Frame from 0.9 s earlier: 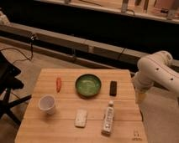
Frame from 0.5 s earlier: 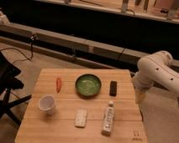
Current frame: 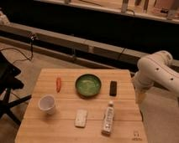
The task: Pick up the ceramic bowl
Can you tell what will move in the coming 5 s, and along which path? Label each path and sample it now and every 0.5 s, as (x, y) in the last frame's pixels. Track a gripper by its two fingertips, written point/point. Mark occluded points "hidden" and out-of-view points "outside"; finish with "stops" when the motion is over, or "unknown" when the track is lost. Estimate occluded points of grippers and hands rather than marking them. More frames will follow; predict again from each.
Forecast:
robot's right gripper: (138, 103)/(133, 83) (138, 103)/(133, 83) (137, 102)/(132, 82) (135, 101)/(130, 81) (133, 100)/(127, 81) (131, 98)/(124, 79) (129, 96)/(122, 78) (127, 96)/(119, 78) (124, 95)/(116, 77) (121, 95)/(107, 80) (111, 93)/(97, 80)

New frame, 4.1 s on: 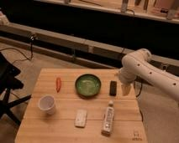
robot's right gripper: (124, 95)/(116, 77) (120, 95)/(104, 81) (112, 94)/(97, 80) (112, 94)/(97, 81) (113, 94)/(98, 82) (111, 95)/(96, 83) (110, 95)/(95, 84) (110, 96)/(94, 85) (110, 96)/(94, 85) (109, 96)/(94, 86) (108, 96)/(93, 87)

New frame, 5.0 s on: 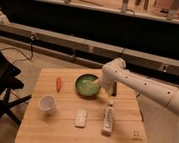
green ceramic bowl: (88, 85) (87, 85) (86, 85) (86, 85) (85, 85) (84, 85) (83, 85) (82, 85) (82, 85) (81, 85) (80, 85)
robot's right gripper: (108, 96)/(93, 87) (108, 96)/(93, 87) (107, 96)/(92, 87) (107, 95)/(92, 86) (107, 95)/(92, 87) (106, 95)/(92, 87) (106, 95)/(91, 87) (104, 95)/(92, 88) (92, 93)/(89, 91) (96, 90)/(95, 90) (95, 93)/(87, 88)

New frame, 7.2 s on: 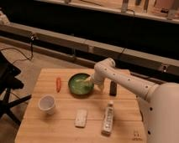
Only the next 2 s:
robot's right gripper: (101, 91)/(86, 84) (101, 92)/(86, 84) (100, 92)/(86, 84) (95, 89)/(89, 87) (92, 86)/(91, 85)

